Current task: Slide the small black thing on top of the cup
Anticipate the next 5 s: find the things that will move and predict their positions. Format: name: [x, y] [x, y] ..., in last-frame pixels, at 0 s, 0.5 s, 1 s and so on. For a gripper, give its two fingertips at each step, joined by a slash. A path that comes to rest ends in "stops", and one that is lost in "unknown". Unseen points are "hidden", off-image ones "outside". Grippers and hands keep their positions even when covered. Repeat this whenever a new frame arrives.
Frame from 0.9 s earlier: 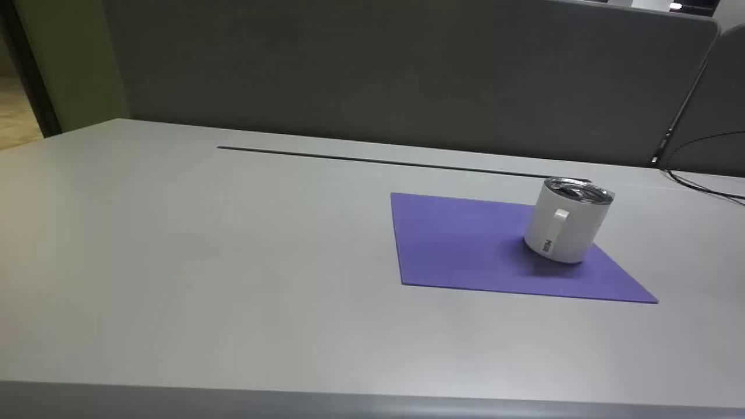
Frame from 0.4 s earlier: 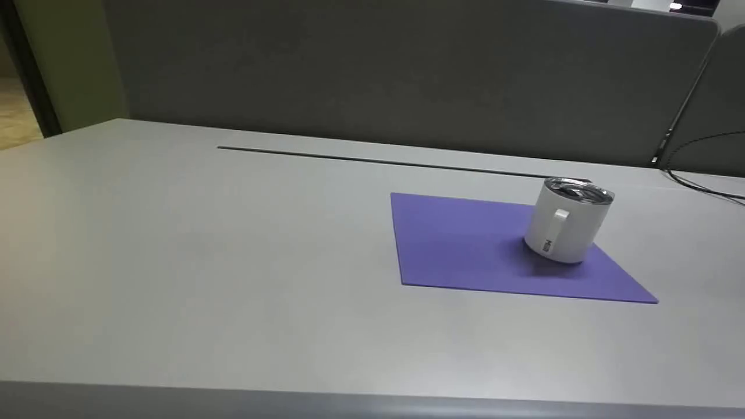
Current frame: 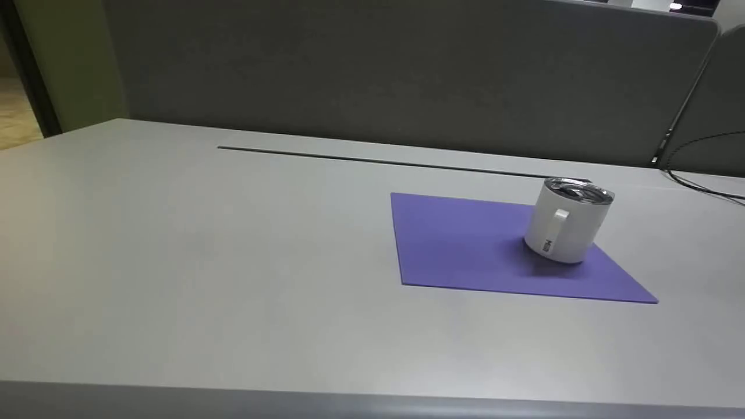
black robot gripper: outside outside [625, 85]/[645, 87] [620, 94]/[636, 97] [613, 105]/[626, 107] [606, 118]/[615, 120] [576, 163]/[584, 165] [556, 184]/[563, 186] [558, 188]/[566, 190] stops

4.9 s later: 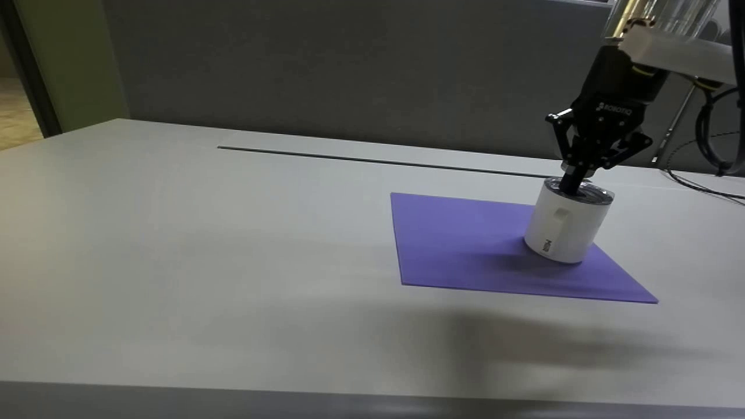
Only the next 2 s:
black robot gripper: [563, 192]/[572, 193] [558, 169]/[566, 171] [561, 108]/[577, 110] [564, 89]/[612, 91] [561, 84]/[625, 87]

